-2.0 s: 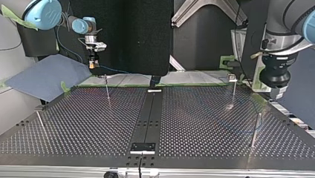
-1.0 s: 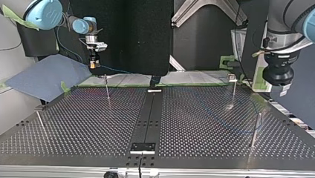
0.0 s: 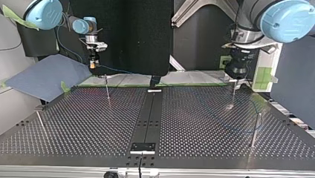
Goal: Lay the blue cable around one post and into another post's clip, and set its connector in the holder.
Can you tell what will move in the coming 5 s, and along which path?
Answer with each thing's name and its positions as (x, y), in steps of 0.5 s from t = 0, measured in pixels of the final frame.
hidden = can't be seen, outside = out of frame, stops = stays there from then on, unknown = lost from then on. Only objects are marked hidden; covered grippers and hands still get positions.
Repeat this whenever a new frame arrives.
robot's left gripper: (234, 83) (201, 70) (186, 57) (172, 56) (157, 62) (139, 63) (130, 62) (136, 69) (136, 70) (135, 71) (142, 65)

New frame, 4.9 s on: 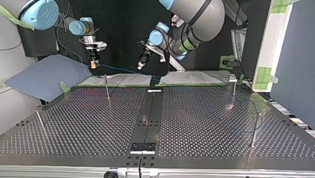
robot's left gripper: (140, 66) (145, 61) (142, 67) (141, 72) (142, 74) (144, 76) (144, 77) (144, 76) (143, 75) stops

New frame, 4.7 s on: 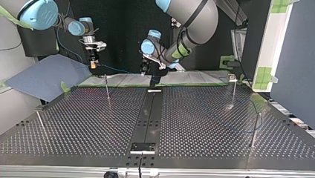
blue cable: (197, 97) (196, 98) (194, 98) (192, 98) (189, 98) stops
robot's left gripper: (143, 76) (138, 73) (131, 73) (127, 72) (121, 68) (117, 69) (118, 72) (120, 74) (118, 72) (116, 77) (120, 74)
robot's right gripper: (95, 65) (93, 65) (88, 65) (83, 65) (83, 67) (80, 71) (76, 72) (74, 73) (74, 74) (71, 75) (71, 75)

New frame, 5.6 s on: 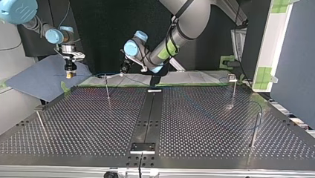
robot's left gripper: (121, 75) (123, 76) (123, 79) (123, 79) (123, 80) (122, 78) (116, 70) (112, 70) stops

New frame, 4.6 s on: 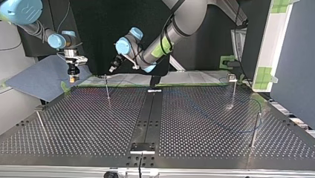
robot's left gripper: (112, 69) (113, 69) (118, 76) (128, 75) (131, 72) (136, 70) (142, 65) (148, 62) (155, 55) (163, 51) (169, 45)

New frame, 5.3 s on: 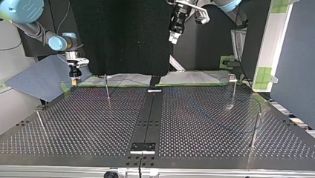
blue cable: (190, 99) (186, 100) (183, 100) (180, 101) (177, 101) (173, 102) (170, 100) (167, 99) stops
robot's right gripper: (77, 82) (70, 87) (67, 94) (69, 100) (62, 103) (56, 99) (50, 96) (44, 95) (39, 97) (37, 99) (40, 100)

